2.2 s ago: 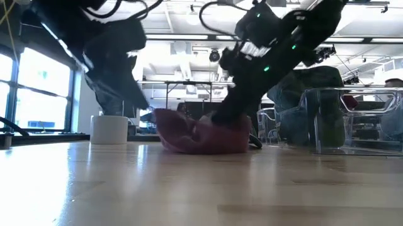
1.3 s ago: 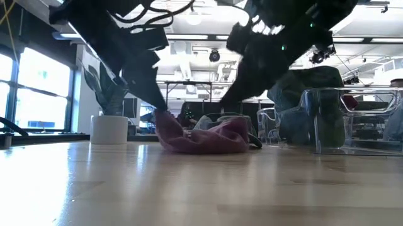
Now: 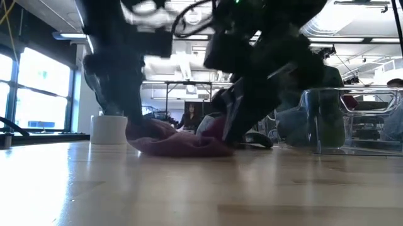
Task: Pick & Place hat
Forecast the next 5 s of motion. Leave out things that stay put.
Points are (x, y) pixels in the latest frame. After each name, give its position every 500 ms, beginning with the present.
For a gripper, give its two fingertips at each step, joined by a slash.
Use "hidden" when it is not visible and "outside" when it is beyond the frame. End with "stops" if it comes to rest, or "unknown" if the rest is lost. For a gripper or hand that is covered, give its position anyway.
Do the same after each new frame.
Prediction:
maroon baseball cap: (181, 138) (181, 137) (180, 137) (179, 137) (177, 133) (179, 134) (183, 135) (185, 135) (192, 136) (197, 136) (198, 136)
robot's left gripper: (142, 120)/(142, 123) (163, 118)/(165, 121) (164, 138)/(166, 143) (157, 143)/(159, 147) (138, 137)/(139, 141) (168, 119)/(171, 122) (177, 149)/(178, 153) (206, 121)/(210, 124) (219, 135)/(223, 140) (173, 92)/(175, 95) (116, 123)/(116, 126)
robot's right gripper: (227, 140)/(226, 140) (232, 88)/(232, 87) (232, 132)/(235, 131) (224, 133)/(225, 133) (229, 125)/(230, 125) (231, 126)/(231, 126) (241, 126)/(241, 126) (240, 122)/(240, 123) (257, 125)/(254, 129) (257, 72)/(257, 75) (252, 64)/(253, 68)

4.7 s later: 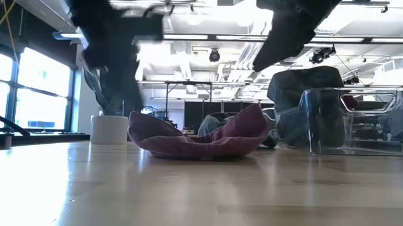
maroon baseball cap: (199, 136) (198, 136) (201, 137) (203, 137) (203, 132) (199, 123) (192, 126) (181, 134) (174, 138) (185, 134) (189, 136)
robot's left gripper: (143, 106)/(143, 109) (121, 123)/(120, 125) (154, 126)/(157, 121) (158, 130)/(164, 129) (160, 107)/(160, 108) (164, 84)/(164, 84) (154, 90)/(154, 88) (129, 85)/(129, 79) (92, 123)/(89, 125) (129, 115)/(126, 115) (132, 105)/(130, 106)
robot's right gripper: (255, 66)/(255, 70) (252, 64)/(253, 68) (249, 60)/(249, 65) (248, 60)/(249, 64) (243, 72)/(240, 75) (195, 98)/(195, 98) (168, 121)/(169, 121) (192, 97)/(192, 97) (179, 113)/(179, 113) (173, 147)/(173, 147) (195, 128)/(195, 128)

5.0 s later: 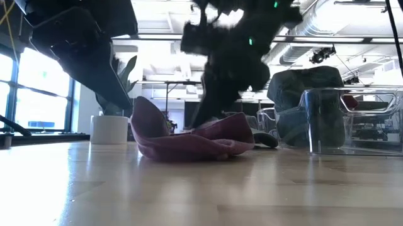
maroon baseball cap: (189, 136) (189, 136) (189, 136) (189, 136) (189, 136) (189, 136) (189, 136) (191, 130) (193, 123) (196, 117) (200, 114)
robot's left gripper: (132, 105)/(130, 106) (131, 104)/(128, 104) (127, 77)/(121, 77) (130, 69)/(118, 70) (123, 78)/(95, 84) (124, 65)/(86, 78) (169, 121)/(145, 138) (173, 135)/(158, 149) (171, 122)/(171, 122) (175, 75)/(175, 75) (180, 68)/(180, 68)
robot's right gripper: (195, 128)/(195, 128) (178, 123)/(178, 123) (194, 133)/(194, 133) (201, 107)/(201, 107) (210, 113)/(210, 113) (256, 67)/(256, 67) (288, 63)/(287, 63) (281, 57)/(281, 57) (257, 53)/(255, 54) (242, 91)/(232, 84) (197, 107)/(199, 99)

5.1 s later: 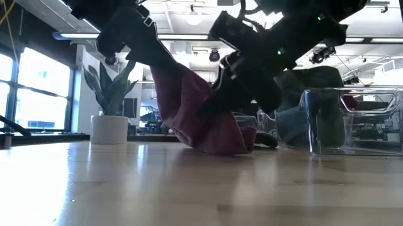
maroon baseball cap: (201, 113) (203, 109) (233, 73) (270, 48) (283, 74) (299, 86) (313, 91) (311, 94) hidden hidden hidden
robot's left gripper: (180, 68)/(180, 68) (157, 76)/(152, 83) (111, 94)/(109, 105) (149, 97)/(147, 105) (151, 97)/(149, 104) stops
robot's right gripper: (197, 112)/(198, 107) (195, 106)/(195, 106) (222, 36)/(223, 36) (266, 6)/(267, 7) (276, 44)/(277, 44) (292, 57)/(292, 56) (297, 73)/(297, 72) (295, 74)/(295, 73) (313, 88)/(314, 87) (311, 86)/(316, 84) (284, 69)/(288, 70)

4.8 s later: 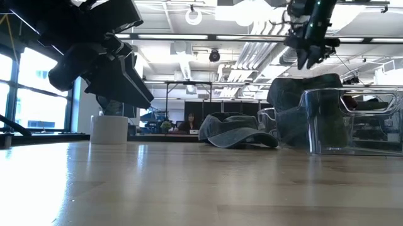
grey-green baseball cap: (236, 131) (236, 131) (236, 131) (236, 131) (236, 131) (236, 131) (223, 115) (211, 99) (196, 114) (162, 118) (158, 126)
robot's left gripper: (152, 97)/(149, 104) (152, 98)/(149, 105) (152, 97)/(150, 103) (171, 91)/(173, 95) (219, 83)/(227, 81) (212, 120)/(223, 116) (220, 110)/(221, 110) (219, 66)/(219, 66) (187, 97)/(187, 98) (122, 75)/(122, 82) (190, 75)/(196, 77)
robot's right gripper: (301, 69)/(309, 68) (287, 99)/(288, 99) (298, 85)/(299, 85) (268, 60)/(268, 60) (320, 37)/(320, 37) (324, 32)/(324, 33) (324, 32)/(323, 33) (333, 34)/(333, 35) (333, 37)/(333, 38) (331, 34)/(331, 34) (324, 35)/(324, 35)

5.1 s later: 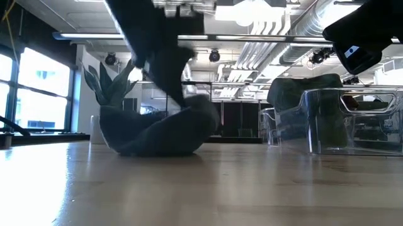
grey-green baseball cap: (159, 128) (157, 132) (157, 132) (147, 132) (130, 127) (112, 122) (95, 117) (76, 123) (58, 128) (49, 131) (46, 131)
robot's left gripper: (181, 99)/(185, 102) (143, 105)/(143, 106) (127, 89)/(129, 89) (125, 135)/(131, 131) (156, 103)/(156, 102) (113, 89)/(113, 89) (73, 104)/(73, 104) (35, 87)/(38, 94) (89, 118)/(90, 120) (49, 130)/(49, 130) (50, 127)/(50, 127)
robot's right gripper: (325, 34)/(325, 35) (328, 43)/(328, 43) (329, 45)/(329, 45) (320, 48)/(320, 48) (322, 50)/(321, 50) (324, 52)/(324, 52) (324, 55)/(324, 55) (325, 55)/(325, 55) (324, 55)/(324, 56) (325, 58)/(325, 58) (327, 59)/(327, 59)

